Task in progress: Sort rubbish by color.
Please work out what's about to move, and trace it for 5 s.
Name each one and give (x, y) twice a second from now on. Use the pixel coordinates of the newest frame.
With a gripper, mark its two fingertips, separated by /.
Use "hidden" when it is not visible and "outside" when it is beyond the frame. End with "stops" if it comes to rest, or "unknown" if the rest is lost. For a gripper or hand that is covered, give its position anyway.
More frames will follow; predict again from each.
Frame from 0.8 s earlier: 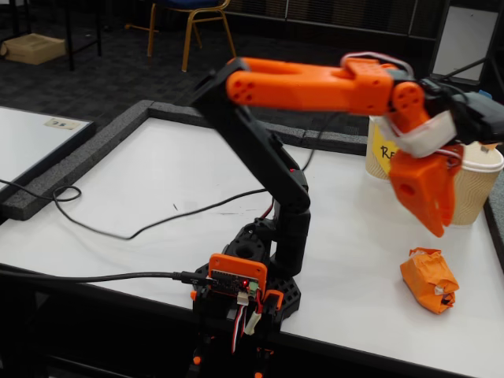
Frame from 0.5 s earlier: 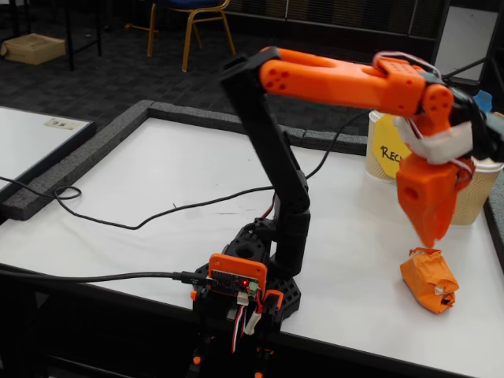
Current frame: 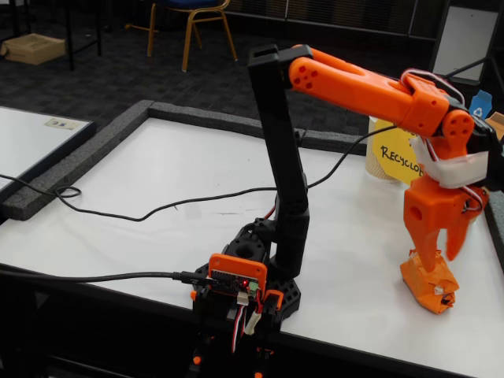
crumpled orange paper: (429, 280) (429, 280) (424, 282) (458, 233) (474, 172) (487, 137) (489, 141) (480, 156) (471, 171) (467, 176) (467, 176)
gripper: (430, 271)/(439, 266) (420, 279)/(451, 267) (407, 293)/(421, 287) (440, 253)/(444, 250) (479, 172)/(481, 167) outside/(502, 137) (502, 124)/(500, 120) outside/(498, 118) (485, 147)/(477, 134) (473, 104)/(473, 104) (451, 58)/(451, 58)

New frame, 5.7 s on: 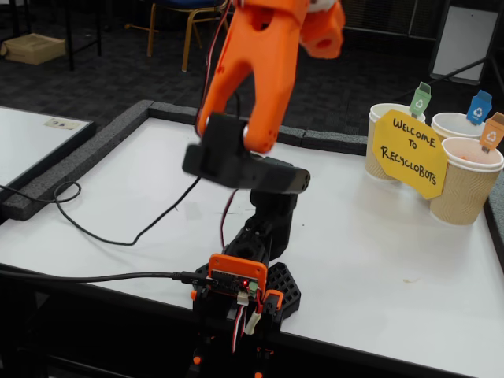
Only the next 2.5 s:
gripper: (336, 57)/(335, 57) (299, 121)/(299, 121) (282, 188)/(282, 188) (283, 193)/(283, 193) (280, 199)/(280, 199) (280, 199)/(280, 199)

